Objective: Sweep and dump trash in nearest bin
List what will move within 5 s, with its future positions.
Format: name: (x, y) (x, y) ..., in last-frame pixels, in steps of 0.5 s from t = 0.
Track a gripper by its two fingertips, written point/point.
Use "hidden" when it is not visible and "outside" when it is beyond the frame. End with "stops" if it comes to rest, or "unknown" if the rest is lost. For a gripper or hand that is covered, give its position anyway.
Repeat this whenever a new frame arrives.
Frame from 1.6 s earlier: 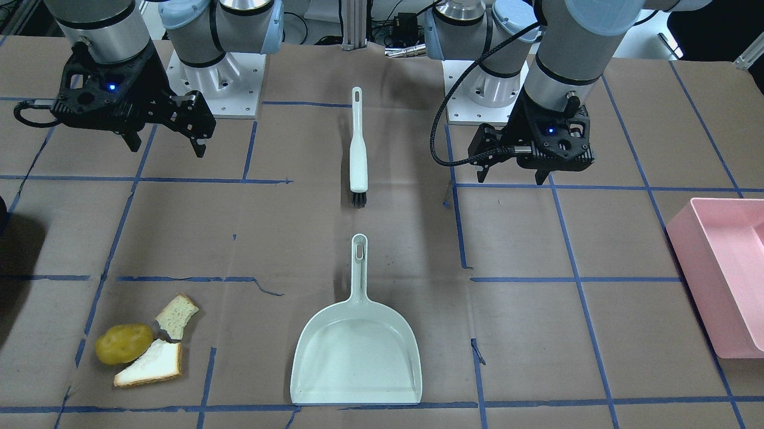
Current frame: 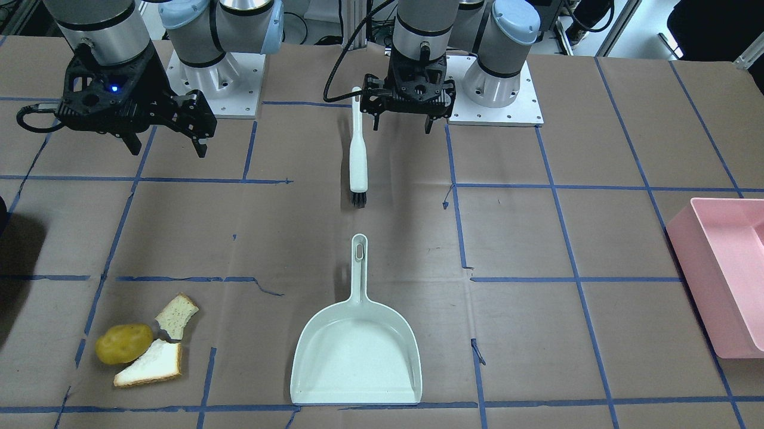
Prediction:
robot's left gripper: (425, 133)/(378, 130) (398, 119)/(355, 116) (383, 116)/(344, 112) (380, 115)/(343, 115) (378, 112)/(342, 112) (367, 117)/(331, 113) (367, 116)/(331, 111) (372, 117)/(337, 113) (373, 118)/(339, 115) (370, 118)/(341, 116) (363, 119)/(346, 118)

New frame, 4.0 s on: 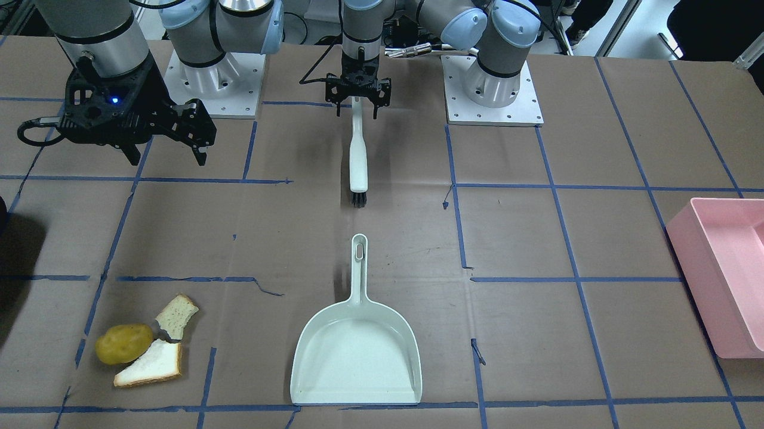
white hand brush with black bristles: (358, 149) (358, 149) (358, 149) (356, 148) (356, 147) (394, 168) (437, 191) (483, 216) (499, 224) (512, 230) (513, 229)
robot's left gripper: (373, 118)/(339, 115) (370, 118)/(341, 116) (364, 119)/(346, 118) (358, 119)/(348, 118) (359, 115)/(348, 115) (386, 123)/(374, 124) (438, 145)/(425, 146) (486, 166)/(473, 166) (509, 175)/(495, 174) stops
robot's right gripper: (202, 163)/(141, 162) (202, 163)/(141, 162) (202, 163)/(141, 162) (201, 165)/(140, 164) (201, 169)/(140, 169) (201, 169)/(140, 169) (201, 169)/(140, 169) (200, 169)/(139, 169) (213, 184)/(151, 184) (273, 215)/(211, 219) (347, 235)/(291, 238)

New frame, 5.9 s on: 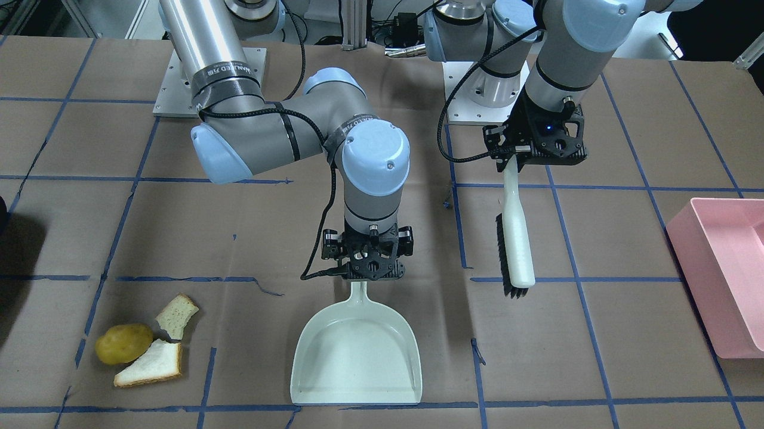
pale green dustpan: (357, 331) (357, 331) (357, 331) (357, 332) (358, 332) (355, 330) (337, 318) (319, 306) (256, 294) (180, 290) (100, 288)
robot's right gripper: (389, 260)/(342, 261) (387, 271)/(342, 271) (385, 273)/(340, 272) (382, 273)/(338, 272) (374, 275)/(346, 275) (368, 277)/(352, 277) (365, 269)/(348, 268) (339, 243)/(321, 243) (260, 219)/(239, 222) (143, 207)/(121, 216) (13, 206)/outside

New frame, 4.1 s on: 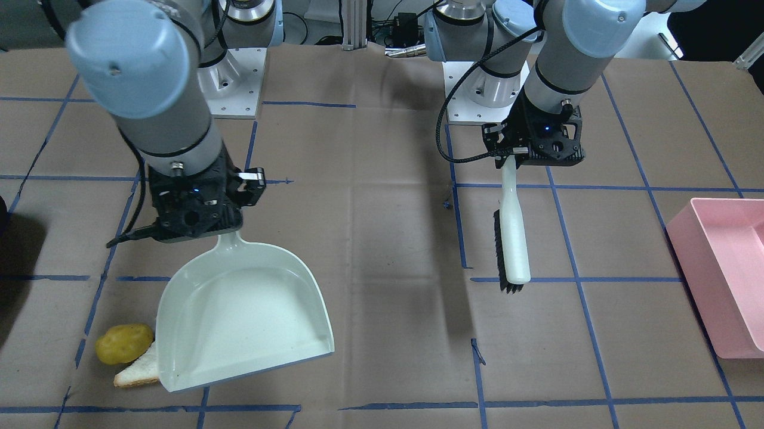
white hand brush with black bristles: (512, 222) (507, 222) (501, 223) (484, 227) (410, 245) (335, 263) (264, 281) (239, 289) (215, 297) (187, 297) (157, 293)
pale green dustpan: (242, 292) (163, 290) (83, 288) (16, 289) (13, 306) (10, 323) (8, 340) (20, 338) (32, 336) stops
yellow potato: (124, 343) (124, 343) (124, 343) (124, 343) (124, 343) (124, 343) (124, 343) (124, 343) (124, 343) (110, 342) (92, 339)
large triangular bread slice: (150, 365) (150, 365) (150, 365) (150, 365) (150, 365) (150, 365) (150, 365) (150, 365) (150, 365) (139, 365) (124, 366)
small bread piece: hidden hidden hidden (177, 316) (177, 316) (177, 316) (177, 316) (176, 316) (176, 316) (158, 314) (136, 311)
robot's left gripper: (512, 166)/(498, 165) (511, 166)/(498, 166) (508, 168)/(495, 168) (487, 167)/(474, 168) (428, 177)/(415, 177) (355, 203)/(342, 202) (282, 225)/(269, 223) (244, 238)/(231, 237) (232, 246)/(219, 245) (214, 250)/(202, 250) (186, 246)/(173, 246)
robot's right gripper: (236, 214)/(215, 218) (119, 207)/(97, 217) outside outside outside outside outside outside outside stops

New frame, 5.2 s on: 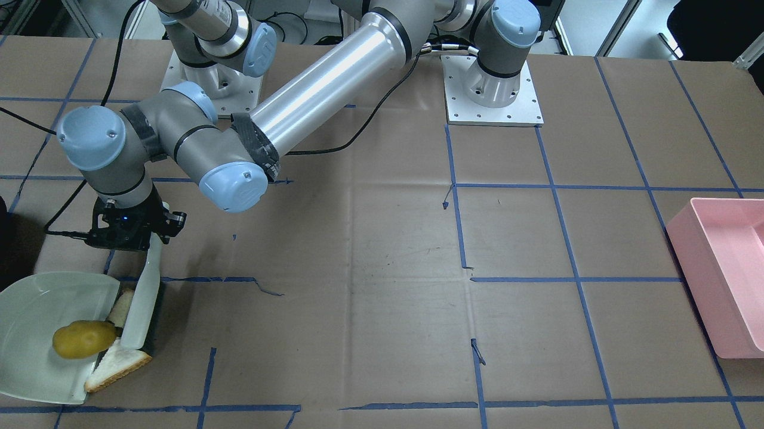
white hand brush with black bristles: (143, 292) (85, 283) (81, 276) (88, 274) (115, 288) (141, 303) (150, 311) (125, 307) (100, 302) (112, 299) (145, 279)
pale green dustpan: (36, 336) (44, 336) (47, 336) (49, 336) (49, 336) (49, 336) (50, 336) (52, 337) (54, 337) (59, 336) (63, 335)
yellow potato: (84, 338) (46, 351) (48, 355) (56, 358) (57, 359) (58, 360) (57, 354) (54, 334) (51, 314) (59, 307) (67, 305)
large triangular bread slice: (117, 366) (86, 364) (93, 363) (104, 364) (105, 364) (106, 364) (101, 364) (84, 362) (67, 360) (72, 358) (78, 357)
small bread piece: (125, 310) (84, 308) (82, 309) (86, 310) (85, 310) (85, 311) (84, 310) (82, 307) (80, 304) (90, 303) (95, 300)
robot's left gripper: (167, 242)/(154, 241) (118, 229)/(103, 227) (102, 216)/(88, 213) (122, 214)/(107, 211) (153, 233)/(138, 232) (162, 258)/(148, 258) (171, 263)/(157, 264) (140, 250)/(125, 250) (112, 239)/(97, 238) (123, 239)/(108, 238) (156, 230)/(141, 230)

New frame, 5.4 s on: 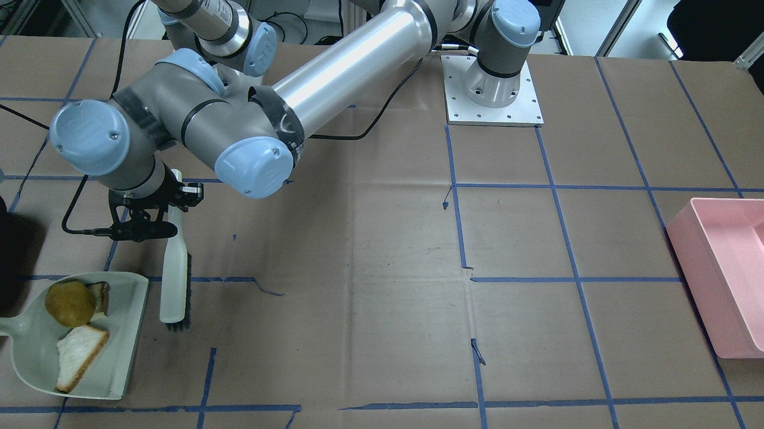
white hand brush with black bristles: (175, 257) (228, 227) (281, 196) (316, 175) (329, 165) (343, 156) (349, 149) (353, 145) (352, 148) stops
pale green dustpan: (64, 335) (72, 331) (80, 326) (78, 313) (64, 290) (49, 266) (25, 240) (4, 212) (3, 179) (1, 153) hidden
yellow potato: (70, 303) (77, 298) (84, 294) (77, 283) (51, 263) (25, 244) hidden hidden hidden hidden hidden
large triangular bread slice: (80, 357) (88, 353) (96, 349) (93, 336) (76, 313) (59, 289) (29, 259) (4, 235) hidden hidden hidden
small bread piece: (97, 298) (104, 295) (112, 291) (109, 279) (94, 255) (79, 231) (45, 206) (16, 186) hidden hidden hidden
robot's left gripper: (187, 209)/(173, 209) (242, 180)/(228, 182) (292, 150)/(279, 152) (326, 127)/(314, 127) (347, 131)/(336, 131) (349, 121)/(338, 120) (358, 110)/(348, 110) (360, 107)/(350, 106) (360, 109)/(350, 109) (359, 114)/(349, 114) (360, 116)/(350, 116)
robot's right gripper: outside (3, 321)/outside (12, 314)/(4, 331) (10, 301)/(2, 319) outside outside outside outside outside outside outside

